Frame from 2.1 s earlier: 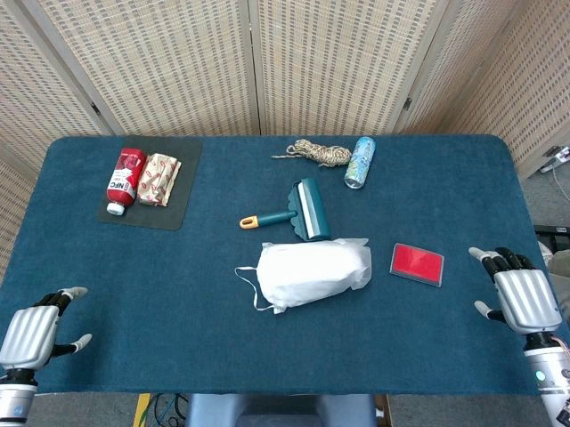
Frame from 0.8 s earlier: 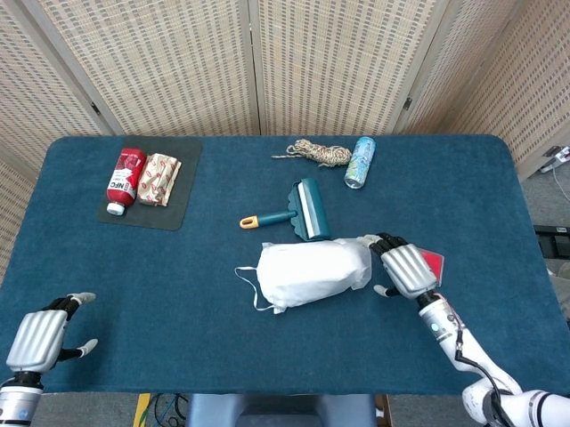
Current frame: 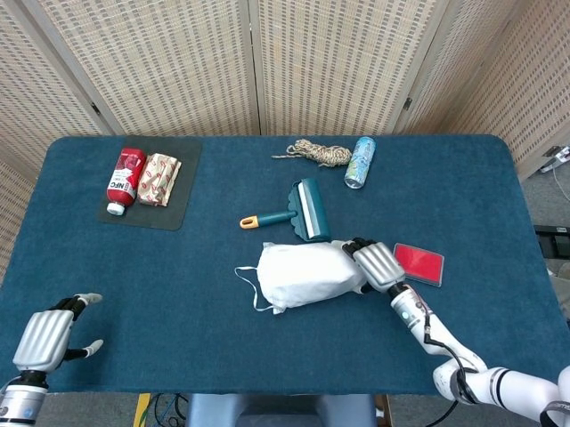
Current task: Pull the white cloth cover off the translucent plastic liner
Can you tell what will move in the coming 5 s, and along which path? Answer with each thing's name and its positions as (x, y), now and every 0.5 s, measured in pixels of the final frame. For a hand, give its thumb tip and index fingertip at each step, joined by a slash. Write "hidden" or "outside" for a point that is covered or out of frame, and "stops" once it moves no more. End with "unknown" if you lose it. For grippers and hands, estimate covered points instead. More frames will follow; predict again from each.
white cloth with strings: (309, 272) (307, 272) (306, 270) (305, 266) (304, 265) (302, 264) (299, 264) (294, 262) (294, 263) (295, 268) (294, 270)
translucent plastic liner: (314, 272) (313, 272) (312, 270) (311, 266) (309, 265) (308, 264) (305, 263) (300, 262) (299, 262) (301, 266) (302, 269)
left robot hand: (102, 342)/(101, 297) (107, 341)/(107, 297) (113, 339)/(113, 294) (129, 326)/(130, 282) (157, 305)/(158, 262) (190, 287)/(190, 247) (214, 286)/(215, 241) (232, 288)/(237, 243) (244, 293)/(242, 244) (255, 296)/(252, 249) (257, 297)/(258, 259)
right robot hand: (354, 288)/(333, 243) (348, 282)/(330, 250) (346, 279)/(331, 249) (353, 275)/(338, 242) (357, 275)/(342, 238) (359, 275)/(344, 236) (357, 274)/(342, 235) (352, 271)/(337, 233) (347, 271)/(332, 232) (342, 270)/(329, 232) (339, 271)/(327, 233)

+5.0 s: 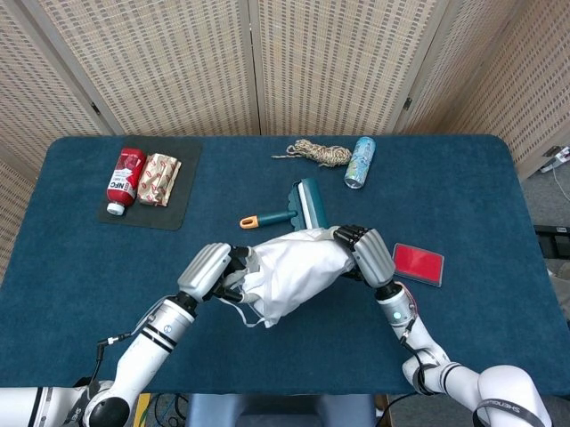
white cloth with strings: (294, 270) (293, 270) (287, 270) (274, 280) (262, 293) (259, 295) (260, 295) (257, 295) (243, 293) (225, 291) (219, 290)
translucent plastic liner: (302, 269) (303, 268) (301, 268) (295, 278) (286, 292) (285, 294) (285, 294) (284, 292) (304, 283) (337, 270) (354, 270)
left robot hand: (257, 297)/(258, 259) (254, 294)/(256, 262) (235, 289)/(234, 262) (215, 292)/(213, 267) (211, 302)/(209, 277) (208, 306)/(208, 281) (211, 307)/(210, 281) (209, 306)/(209, 281) (195, 305)/(194, 280) (175, 302)/(173, 278) (170, 302)/(169, 275)
right robot hand: (339, 271)/(327, 233) (342, 271)/(330, 233) (348, 271)/(334, 234) (346, 278)/(328, 233) (343, 285)/(323, 232) (348, 281)/(333, 243) (341, 288)/(326, 258) (338, 284)/(324, 262) (358, 275)/(347, 256) (393, 268)/(384, 245) (412, 270)/(401, 241)

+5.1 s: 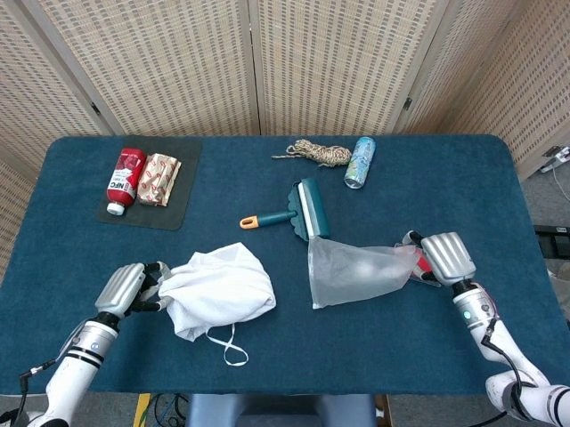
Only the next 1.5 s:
left robot hand: (170, 302)/(168, 275) (146, 304)/(140, 242) (90, 317)/(79, 254) (48, 334)/(32, 270)
right robot hand: (415, 270)/(403, 241) (429, 271)/(417, 212) (468, 285)/(460, 223) (503, 302)/(501, 240)

